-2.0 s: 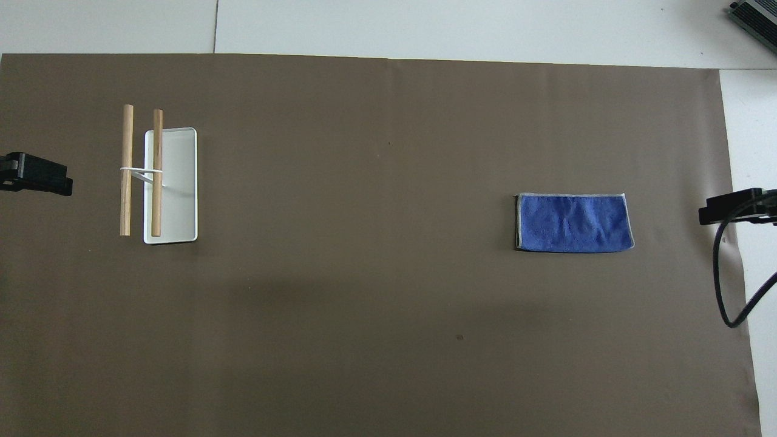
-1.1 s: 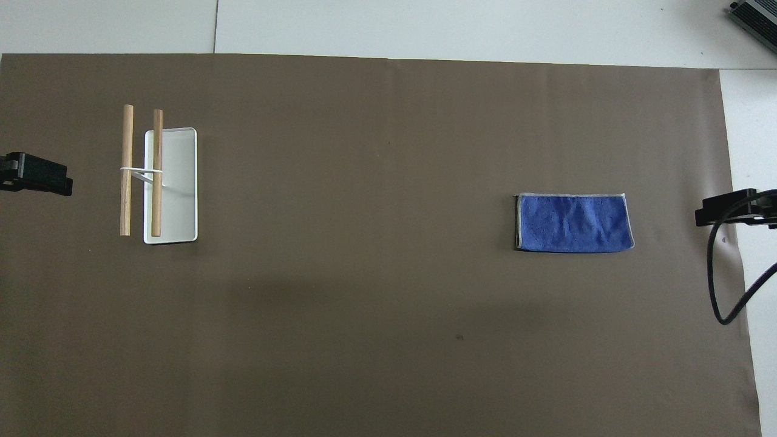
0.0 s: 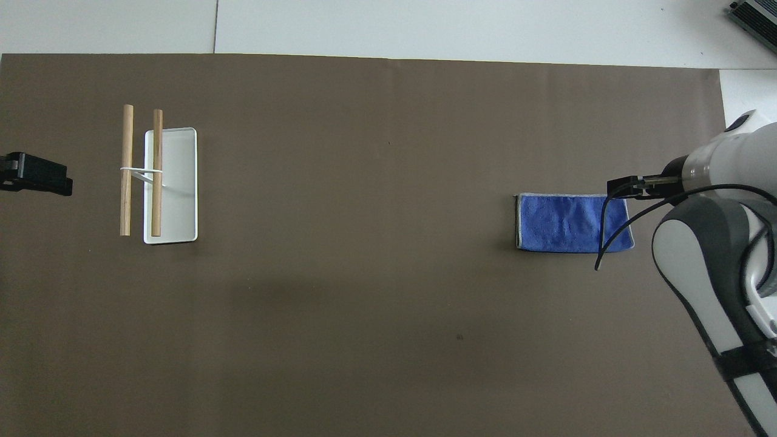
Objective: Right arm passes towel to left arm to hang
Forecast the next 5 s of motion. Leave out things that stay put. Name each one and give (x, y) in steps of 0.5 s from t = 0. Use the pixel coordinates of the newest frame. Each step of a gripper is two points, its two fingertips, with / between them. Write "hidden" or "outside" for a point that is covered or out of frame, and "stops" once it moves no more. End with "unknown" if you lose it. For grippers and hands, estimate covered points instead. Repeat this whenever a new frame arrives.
blue towel: (574, 223) (574, 223) (574, 223) (573, 223) (568, 220) (556, 208) (525, 183) (485, 160) (409, 154) (337, 165) (302, 175)
robot's left gripper: (60, 182)/outside (60, 182)/outside (60, 182)/outside (60, 182)/outside (60, 182)/outside (60, 182)/outside (60, 182)/outside (66, 182)/outside (100, 169)/(33, 194) (153, 177)/(105, 217) (205, 158)/(193, 214)
robot's right gripper: (662, 192)/(611, 192) (626, 207)/(582, 210) (614, 222)/(574, 225) (610, 224)/(571, 228) (595, 223)/(582, 224) (575, 210)/(573, 210) (553, 184)/(551, 184) (492, 161)/(491, 160) (412, 146)/(411, 145) (339, 159)/(339, 156) (312, 168)/(312, 166)

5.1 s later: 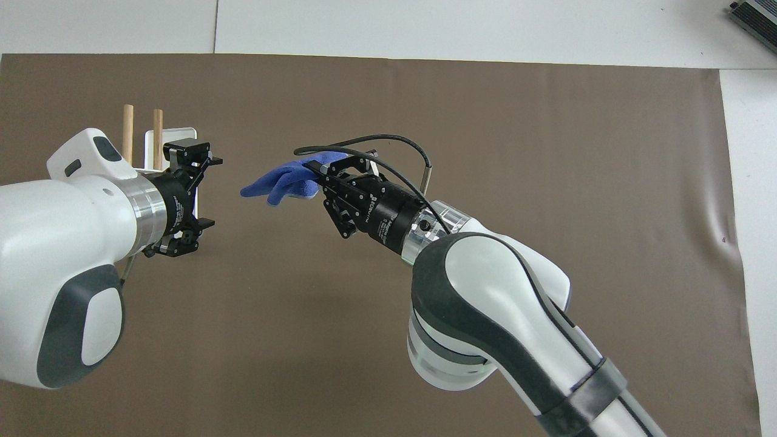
blue towel: (293, 177) (288, 173) (287, 175) (291, 172) (287, 184) (275, 198) (242, 192) (195, 194) (152, 198) (126, 197) (127, 196)
robot's left gripper: (211, 158)/(203, 214) (237, 157)/(237, 214) (253, 163)/(254, 203) (253, 175)/(252, 188) (252, 178)/(252, 179) (243, 172)/(243, 173) (217, 162)/(216, 163) (157, 161)/(157, 163) (116, 169)/(115, 170) (69, 168)/(68, 169) (59, 166)/(58, 167)
robot's right gripper: (306, 168)/(306, 166) (304, 162)/(304, 160) (295, 167)/(296, 165) (303, 161)/(304, 158) (316, 151)/(316, 149) (355, 167)/(349, 131) (430, 160)/(397, 142) (527, 150)/(484, 160) (612, 141)/(564, 158) (667, 154)/(607, 155) (733, 182)/(665, 170)

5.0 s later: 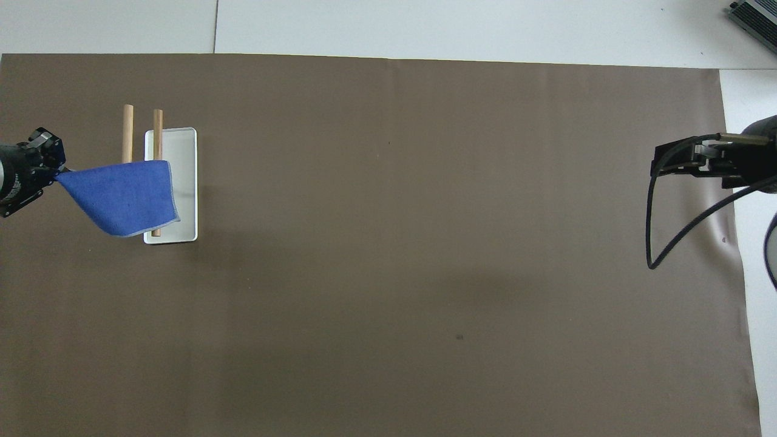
blue towel: (126, 197) (138, 192) (137, 183) (139, 177) (144, 178) (145, 178) stops
robot's left gripper: (58, 166)/(57, 167) (77, 157)/(76, 158) (68, 146)/(67, 147) (67, 135)/(67, 136) (85, 134)/(84, 135) (87, 132)/(81, 140) (88, 122)/(57, 153) (57, 116)/(29, 150) (63, 131)/(24, 154) (89, 144)/(42, 160) (90, 163)/(37, 175)
robot's right gripper: (728, 180)/(660, 169) (767, 197)/(697, 182) outside/(715, 195) (775, 211)/(707, 201) (764, 211)/(696, 203) stops

